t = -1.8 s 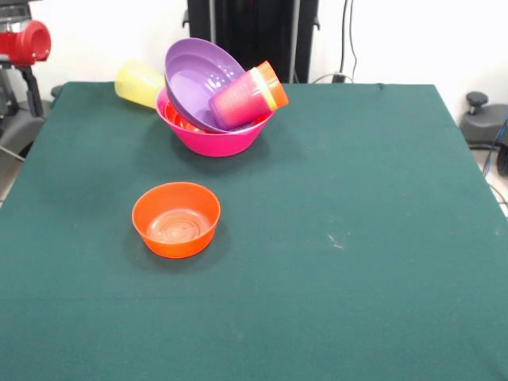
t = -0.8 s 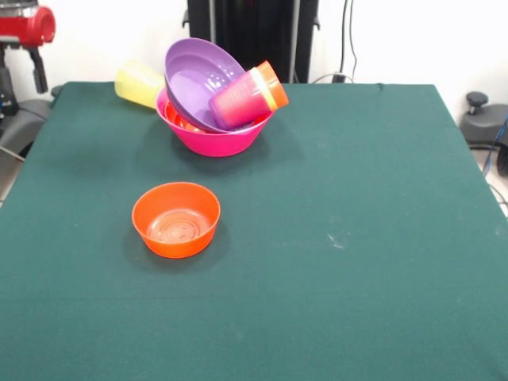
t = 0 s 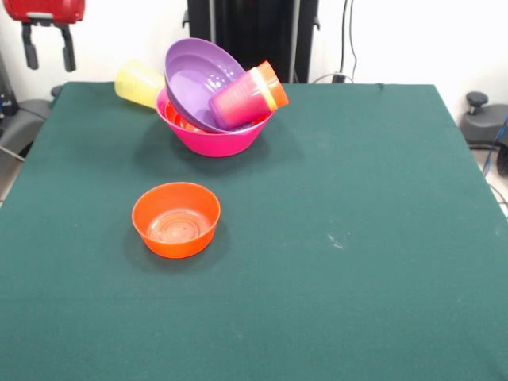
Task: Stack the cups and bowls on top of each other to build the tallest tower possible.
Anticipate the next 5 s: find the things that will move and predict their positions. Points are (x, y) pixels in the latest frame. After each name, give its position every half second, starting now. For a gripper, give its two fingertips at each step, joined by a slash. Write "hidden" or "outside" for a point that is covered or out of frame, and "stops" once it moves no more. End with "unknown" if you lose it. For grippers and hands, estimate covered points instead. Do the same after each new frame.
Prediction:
large pink bowl: (215, 118) (215, 118) (215, 118) (215, 118) (215, 118) (215, 118) (215, 118) (216, 117) (217, 117) (225, 120) (251, 135)
purple bowl: (209, 86) (209, 86) (209, 86) (209, 86) (209, 86) (209, 86) (213, 84) (220, 83) (221, 83) (231, 86) (261, 101)
red-orange bowl: (214, 121) (214, 121) (214, 121) (214, 121) (214, 121) (214, 121) (215, 121) (216, 120) (216, 120) (223, 122) (249, 137)
nested pink, yellow and orange cups: (248, 96) (248, 96) (248, 96) (248, 96) (248, 96) (248, 96) (251, 94) (254, 92) (256, 92) (265, 94) (294, 108)
gripper: (72, 71)/(45, 69) (95, 73)/(68, 71) (99, 72)/(74, 70) (110, 67)/(85, 65) (136, 69)/(111, 67) (152, 74)/(128, 73) (178, 82)/(154, 84) (189, 86)/(166, 88) (190, 89)/(168, 91) (199, 99)/(176, 102) (228, 119)/(205, 122)

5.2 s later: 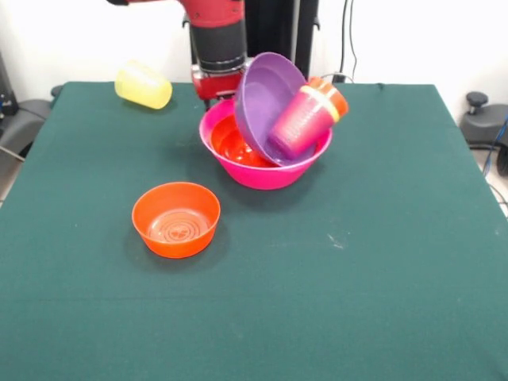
large pink bowl: (265, 143) (277, 149) (256, 149) (237, 148) stops
purple bowl: (275, 110) (287, 117) (263, 117) (237, 117) stops
red-orange bowl: (264, 145) (275, 152) (255, 152) (236, 151) stops
nested pink, yellow and orange cups: (309, 117) (317, 129) (295, 128) (269, 130) stops
gripper: (243, 127)/(219, 130) (258, 138)/(234, 141) (205, 132)/(181, 134) (126, 102)/(102, 101) (104, 98)/(79, 97) (96, 111)/(74, 110) (51, 95)/(31, 94) (16, 74)/outside (34, 76)/(10, 74) (52, 72)/(27, 71) (73, 75)/(48, 73)

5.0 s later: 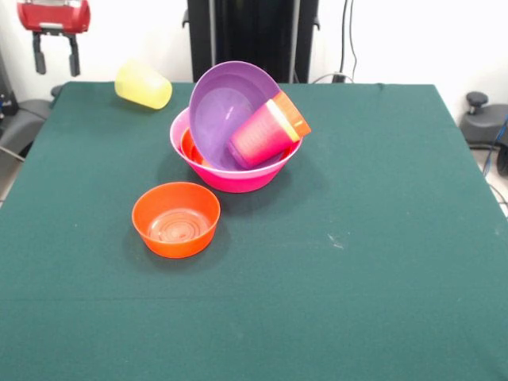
gripper: (74, 75)/(50, 74) (107, 75)/(83, 74) (126, 70)/(102, 69) (142, 74)/(119, 74) (156, 76)/(135, 76) (156, 75)/(134, 76) (153, 75)/(132, 75) (136, 68)/(114, 67) (118, 57)/(96, 55) (118, 54)/(97, 52) (132, 52)/(112, 50)

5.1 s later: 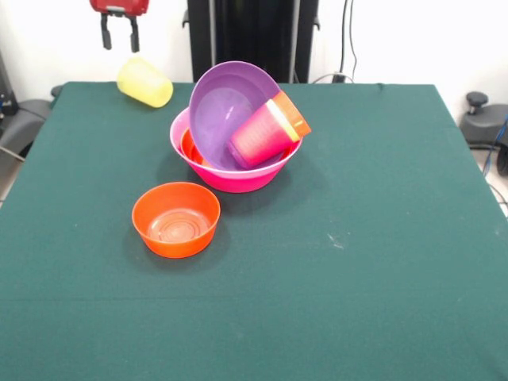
yellow cup: (144, 83) (144, 83) (144, 83) (144, 83) (142, 84) (139, 85) (137, 89) (132, 94) (124, 103) (114, 112) (105, 121)
gripper: (136, 52)/(116, 50) (158, 56)/(139, 56) (179, 63)/(161, 64) (180, 67)/(161, 69) (176, 71)/(158, 73) (173, 74)/(154, 76) (172, 75)/(154, 78) (169, 82)/(150, 86) (162, 86)/(142, 90) (139, 95)/(119, 98) (129, 99)/(108, 102)

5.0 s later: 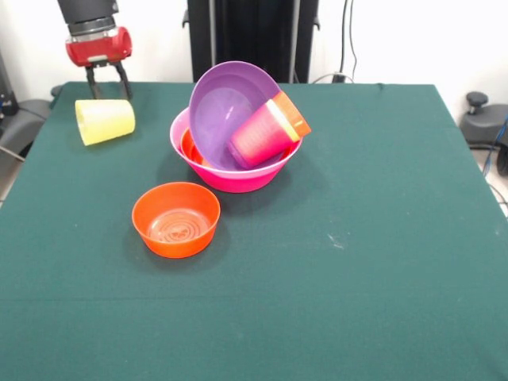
yellow cup: (104, 121) (107, 127) (110, 132) (110, 132) (111, 126) (119, 110) (128, 95) (131, 92) (124, 101) (114, 115) (116, 111)
gripper: (128, 100)/(108, 103) (134, 103)/(113, 108) (142, 104)/(121, 110) (140, 103)/(118, 109) (107, 95)/(84, 99) (82, 95)/(59, 98) (86, 97)/(63, 100) (87, 97)/(64, 100) (94, 86)/(71, 89) (104, 78)/(81, 81) (112, 81)/(90, 84)

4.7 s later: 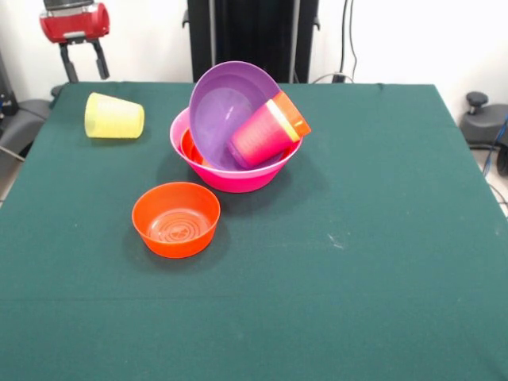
yellow cup: (113, 117) (117, 109) (123, 104) (132, 104) (141, 104) (147, 100) (146, 97) (140, 95) (136, 93) (140, 83) (161, 79)
gripper: (106, 79)/(84, 82) (116, 83)/(95, 86) (129, 87)/(108, 91) (141, 90)/(120, 95) (152, 92)/(132, 98) (166, 91)/(147, 98) (166, 92)/(166, 92) (164, 92)/(164, 92) (160, 92)/(160, 92) (170, 79)/(170, 79) (191, 74)/(191, 74)

